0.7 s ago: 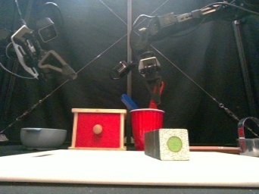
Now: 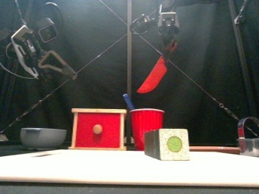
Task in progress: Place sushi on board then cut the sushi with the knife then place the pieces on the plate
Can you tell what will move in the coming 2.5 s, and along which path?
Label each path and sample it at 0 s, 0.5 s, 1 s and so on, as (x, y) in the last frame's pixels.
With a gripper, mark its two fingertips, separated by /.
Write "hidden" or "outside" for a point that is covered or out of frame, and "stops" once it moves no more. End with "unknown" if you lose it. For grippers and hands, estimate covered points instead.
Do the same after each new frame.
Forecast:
red plastic knife: (157, 72) (167, 59) (170, 70) (166, 78) (158, 84) (153, 87)
robot's left gripper: (69, 71)/(69, 71) (70, 61)/(70, 61) (75, 53)/(75, 53) (90, 64)/(88, 48) (107, 86)/(106, 69) (118, 93)/(118, 81)
robot's right gripper: (163, 56)/(163, 57) (179, 42)/(179, 44) (190, 56)/(189, 57) (190, 64)/(188, 66) (180, 71)/(179, 73) (179, 70)/(178, 72)

